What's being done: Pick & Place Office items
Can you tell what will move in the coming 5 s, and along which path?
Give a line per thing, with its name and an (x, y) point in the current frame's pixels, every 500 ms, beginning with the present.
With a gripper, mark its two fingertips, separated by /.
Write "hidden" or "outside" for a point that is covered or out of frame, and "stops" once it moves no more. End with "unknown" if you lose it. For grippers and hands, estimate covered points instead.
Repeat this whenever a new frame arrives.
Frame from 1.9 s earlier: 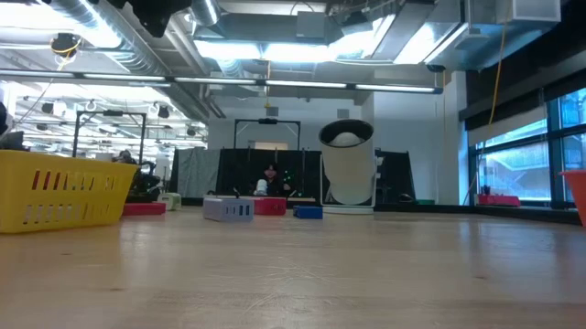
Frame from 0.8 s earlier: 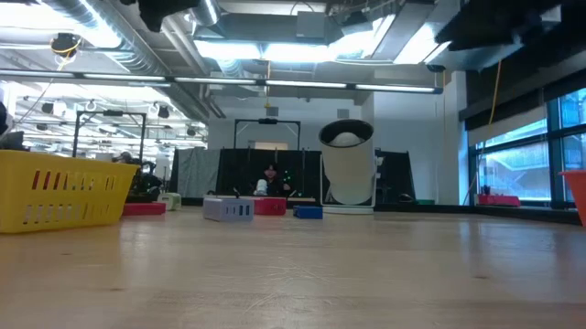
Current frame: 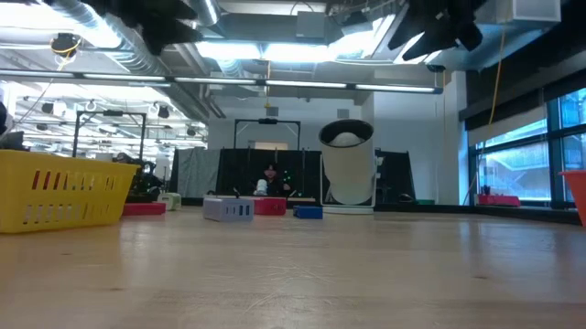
robot's left gripper: (202, 39)/(196, 19) (254, 93)/(246, 91) (285, 122)/(272, 125) (299, 160)/(280, 173) (310, 174)/(287, 188) (311, 192)/(286, 204) (315, 192)/(290, 204) (318, 202)/(292, 214) (315, 213)/(289, 224) (308, 218)/(289, 225) (310, 214)/(290, 223)
robot's right gripper: (390, 48)/(404, 58) (389, 57)/(402, 65) (394, 56)/(405, 65) (396, 53)/(406, 63) (398, 54)/(408, 64) (400, 53)/(409, 63) (400, 53)/(409, 64) (400, 54)/(409, 64) (399, 57)/(408, 67) (400, 57)/(408, 67) (403, 52)/(410, 64)

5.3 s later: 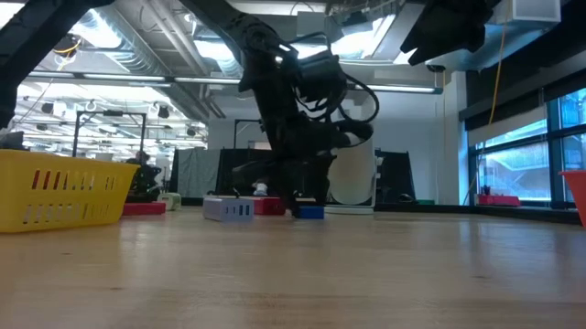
blue block: (309, 212) (310, 212) (309, 212) (305, 210) (299, 207) (302, 160) (287, 83) (307, 141) (348, 210) (363, 212) (363, 212)
lavender slotted box: (228, 209) (228, 209) (228, 209) (228, 209) (228, 209) (228, 209) (228, 209) (199, 209) (179, 208) stops
robot's left gripper: (321, 204)/(298, 214) (318, 215)/(293, 225) (316, 220)/(291, 229) (304, 224)/(285, 230) (307, 212)/(292, 216) (311, 169)/(303, 168) (310, 67)/(303, 57) (258, 14)/(252, 4) (238, 19)/(236, 12) (247, 21)/(243, 9) (248, 28)/(252, 20)
robot's right gripper: (403, 52)/(410, 64) (404, 52)/(410, 64) (408, 47)/(413, 60) (409, 46)/(413, 59) (407, 36)/(410, 51) (405, 36)/(409, 50) (405, 8)/(409, 26) outside/(400, 6) outside outside/(394, 14) (384, 63)/(398, 71)

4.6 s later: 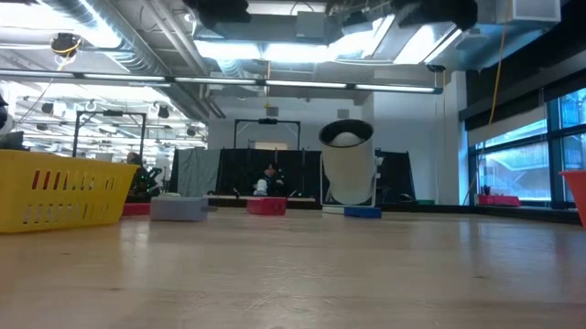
robot's left gripper: (249, 19)/(246, 7) (245, 24)/(250, 15) (197, 12)/outside (186, 41)/(189, 27) (188, 49)/(191, 38) (189, 56)/(191, 45) stops
robot's right gripper: (391, 7)/(398, 25) (382, 78)/(396, 84) (388, 124)/(404, 125) (371, 151)/(386, 158) (362, 172)/(381, 181) (353, 193)/(374, 198) (354, 196)/(375, 201) (354, 195)/(375, 202) (352, 210)/(374, 215) (347, 213)/(366, 217) (351, 213)/(364, 216)

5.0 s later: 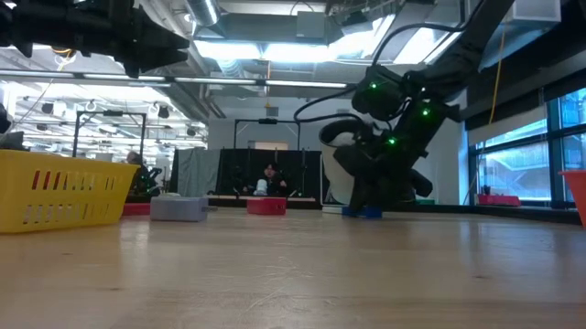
blue block: (362, 211) (359, 208) (339, 154) (318, 100) (293, 54) (275, 37) (267, 31) (258, 26) (256, 23) stops
robot's left gripper: (189, 58)/(191, 47) (189, 59)/(191, 45) (192, 47)/(190, 24) (214, 54)/(214, 27) (242, 38)/(240, 6) (244, 49)/(243, 18) (246, 43)/(244, 7) (258, 48)/(257, 12) (266, 28)/(265, 4) (265, 25)/(265, 14) (265, 15)/(264, 6)
robot's right gripper: (351, 213)/(364, 216) (348, 208)/(360, 211) (331, 140)/(341, 148) (312, 60)/(321, 62) (288, 59)/(295, 56) (272, 36)/(280, 32) (264, 33)/(272, 31) (256, 30)/(264, 29) stops

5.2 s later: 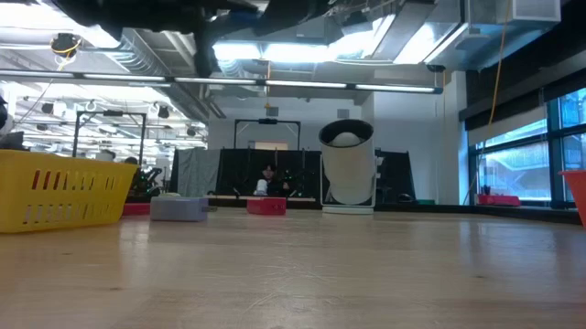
blue block: (247, 18) (177, 11) (121, 37) (92, 70) (53, 131) (60, 144) (57, 196) stops
robot's left gripper: (258, 20)/(258, 11) outside (130, 36)/(128, 29) (104, 67)/(98, 58) (66, 132)/(61, 125) (75, 132)/(63, 116) (114, 129)/(96, 108) (170, 152)/(158, 150) (178, 178)/(164, 177) (177, 198)/(161, 198) (180, 201)/(166, 201)
robot's right gripper: (258, 34)/(271, 30) outside outside outside/(421, 15) (415, 11)/(416, 32) (409, 14)/(410, 34) (409, 10)/(410, 31) (408, 8)/(407, 28) (403, 15)/(403, 35) (398, 15)/(396, 35) (398, 13)/(396, 33)

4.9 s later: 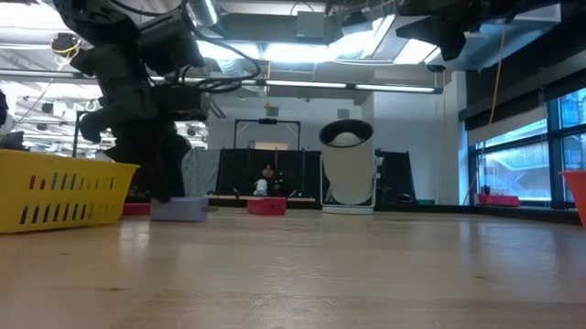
blue block: (57, 196) (44, 194) (29, 195) (20, 196) stops
lavender slotted box: (179, 208) (179, 208) (178, 209) (198, 167) (247, 62) (266, 17) (269, 9) (265, 1) hidden hidden hidden
yellow plastic basket: (60, 191) (53, 188) (43, 190) (37, 191) stops
robot's left gripper: (181, 201)/(167, 200) (176, 211)/(160, 213) (182, 211)/(166, 211) (187, 201)/(171, 194) (270, 57)/(252, 22) (270, 36)/(253, 1) (272, 26)/outside (276, 3)/outside outside outside outside
robot's right gripper: (398, 13)/(396, 33) (398, 14)/(396, 33) (400, 9)/(396, 30) (400, 12)/(395, 30) (364, 49)/(363, 53) (312, 18)/(317, 23) outside/(307, 4) outside outside outside outside

